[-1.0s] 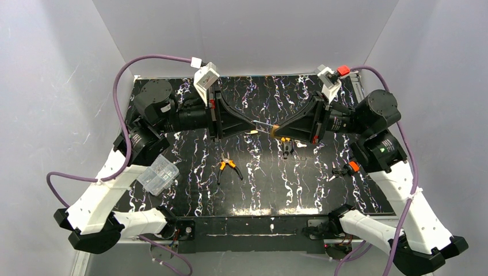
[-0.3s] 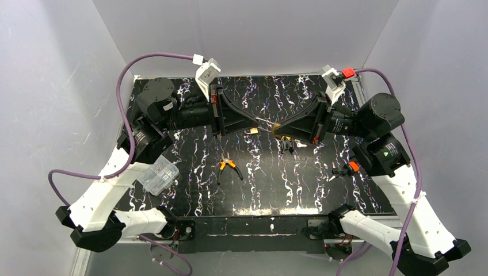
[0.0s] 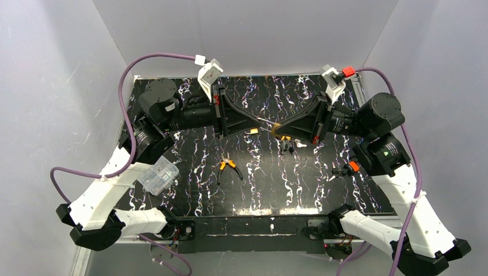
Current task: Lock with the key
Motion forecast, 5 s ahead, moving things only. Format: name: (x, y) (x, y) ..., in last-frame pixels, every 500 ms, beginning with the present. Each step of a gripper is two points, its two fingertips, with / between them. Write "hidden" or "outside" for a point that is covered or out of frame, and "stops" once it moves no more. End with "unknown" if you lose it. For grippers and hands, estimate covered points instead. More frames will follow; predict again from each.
long-shackle brass padlock: (269, 127) (267, 116) (274, 140) (265, 151) (256, 160) stops
orange padlock with keys: (353, 167) (353, 167) (353, 167) (353, 167) (353, 167) (353, 167) (353, 167) (352, 166) (349, 162) (342, 156) (332, 149)
robot's left gripper: (264, 124)/(264, 125) (260, 115)/(267, 120) (225, 129)/(248, 129) (226, 139)/(248, 139) (226, 142)/(247, 143) (226, 143)/(246, 144) (228, 143)/(248, 145) (229, 143)/(248, 146) (225, 144)/(244, 147) (225, 146)/(243, 149) (233, 146)/(249, 148)
robot's right gripper: (272, 127)/(272, 127) (271, 118)/(271, 118) (276, 138)/(276, 138) (264, 149)/(264, 149) (254, 153)/(262, 158) (276, 144)/(289, 151) (330, 150)/(343, 165) (344, 162)/(354, 179) (345, 159)/(354, 171) (344, 162)/(350, 169) (321, 143)/(328, 149)

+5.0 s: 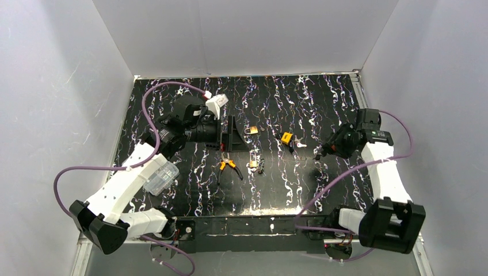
orange padlock with keys: (333, 149) (309, 152) (286, 155) (270, 157) (270, 155) (269, 153) (271, 138) (275, 120) (276, 112) stops
robot's left gripper: (232, 147)/(249, 148) (241, 132)/(252, 139) (252, 133)/(255, 139) (256, 138)/(254, 144) (263, 141)/(261, 146) (262, 142)/(261, 144) (265, 131)/(265, 131) (269, 112)/(270, 112) (269, 102)/(269, 102) (266, 98)/(266, 98) (265, 98)/(265, 98)
robot's right gripper: (324, 145)/(332, 151) (281, 148)/(286, 149) (274, 164)/(273, 162) (273, 165)/(271, 163) (272, 162)/(271, 159) (271, 159)/(269, 156) (270, 146)/(273, 137) (274, 122)/(282, 112) (275, 117)/(282, 108) (276, 116)/(280, 109) (274, 112)/(275, 111)

